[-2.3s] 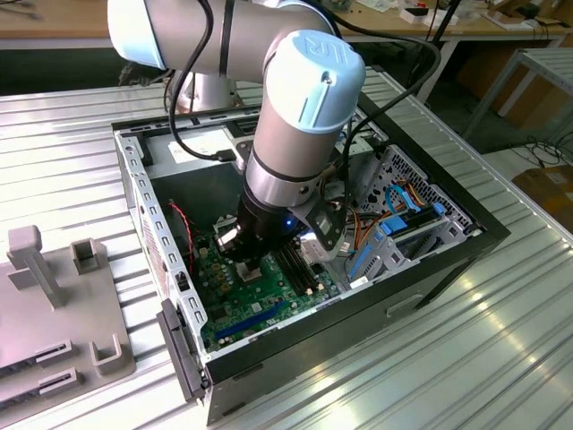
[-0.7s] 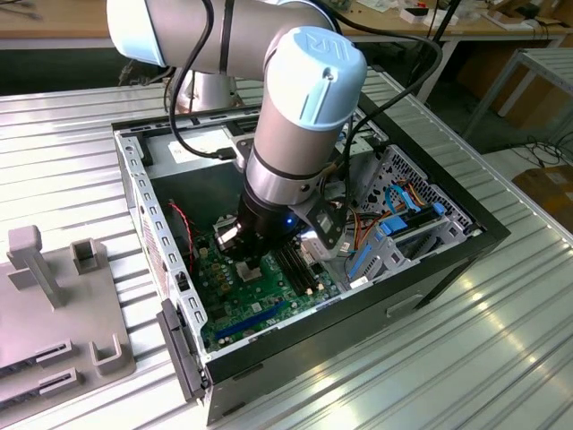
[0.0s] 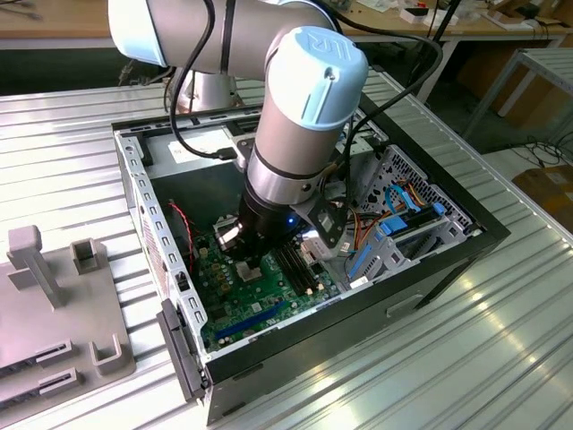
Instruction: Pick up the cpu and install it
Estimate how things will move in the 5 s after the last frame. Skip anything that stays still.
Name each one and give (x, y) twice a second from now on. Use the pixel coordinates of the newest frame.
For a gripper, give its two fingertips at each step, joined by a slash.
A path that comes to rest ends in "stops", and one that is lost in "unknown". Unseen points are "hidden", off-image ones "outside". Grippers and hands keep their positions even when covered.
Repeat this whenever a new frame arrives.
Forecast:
gripper: (252, 263)/(252, 263) (253, 260)/(253, 261) (253, 259)/(253, 259) (253, 259)/(253, 259) (256, 258)/(256, 258) (259, 254)/(259, 254) stops

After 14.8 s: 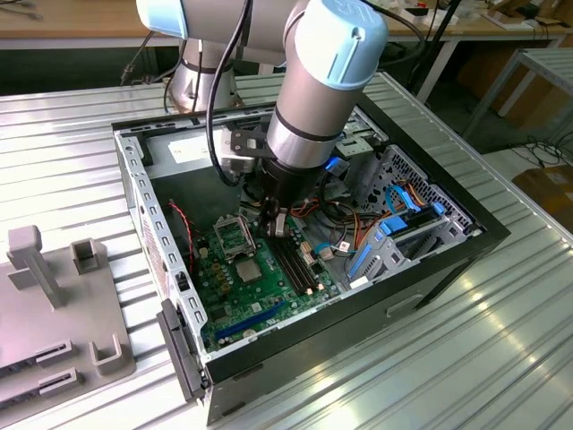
gripper: (263, 235)/(263, 236) (263, 235)/(263, 236) (262, 232)/(262, 232) (261, 226)/(261, 226) (260, 220)/(260, 220) (259, 218)/(259, 218) (258, 219)/(258, 219) (258, 218)/(258, 218) (258, 215)/(258, 215) (257, 213)/(257, 213) (255, 209)/(255, 209)

